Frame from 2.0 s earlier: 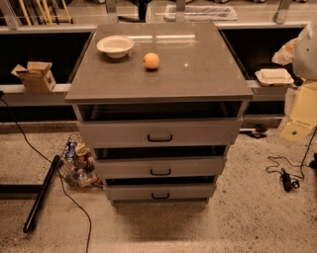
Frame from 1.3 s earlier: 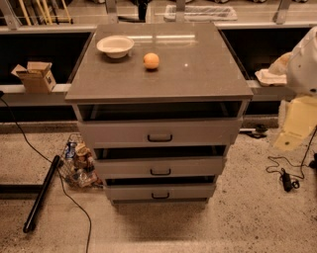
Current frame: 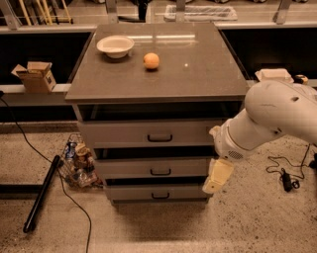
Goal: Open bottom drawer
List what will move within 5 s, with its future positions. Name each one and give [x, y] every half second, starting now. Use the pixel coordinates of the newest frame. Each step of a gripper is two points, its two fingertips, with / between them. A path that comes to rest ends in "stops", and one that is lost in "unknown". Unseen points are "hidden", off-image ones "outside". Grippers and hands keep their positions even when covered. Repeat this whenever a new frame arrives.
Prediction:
robot gripper with yellow fingers: [207, 192]/[210, 132] [204, 195]/[207, 139] [195, 204]/[197, 154] [190, 209]/[192, 161] [185, 214]/[187, 168] [181, 218]/[183, 175] [180, 220]/[179, 178] [184, 225]/[181, 186] [186, 224]/[183, 187] [186, 221]/[182, 184] [184, 216]/[180, 180]

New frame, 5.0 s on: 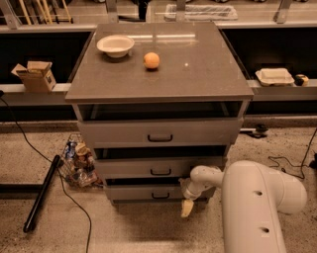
grey drawer with black handle: [160, 189] [160, 189] [160, 189] [160, 190] [160, 191] [160, 192] [160, 193] [160, 195] [160, 197] stops
robot gripper with yellow fingers: [184, 216]/[180, 180] [180, 215]/[177, 181] [178, 211]/[176, 183] [177, 205]/[175, 187] [177, 202]/[175, 190] [177, 201]/[176, 192] [177, 200]/[176, 195] [178, 210]/[176, 195] [179, 217]/[176, 187] [178, 223]/[176, 190] [178, 228]/[177, 200]

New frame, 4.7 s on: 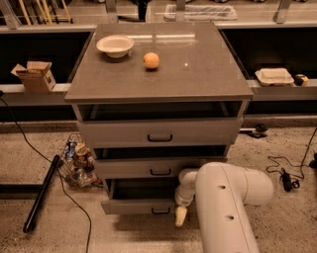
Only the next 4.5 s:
grey drawer with black handle: [160, 197] [160, 199] [161, 202] [161, 206] [161, 208] stops
robot gripper with yellow fingers: [178, 226]/[176, 193] [178, 228]/[177, 204] [179, 229]/[178, 212] [180, 228]/[179, 219] [180, 229]/[180, 222] [180, 231]/[180, 224] [180, 232]/[180, 225] [180, 234]/[180, 222] [183, 241]/[185, 216] [187, 245]/[189, 212]

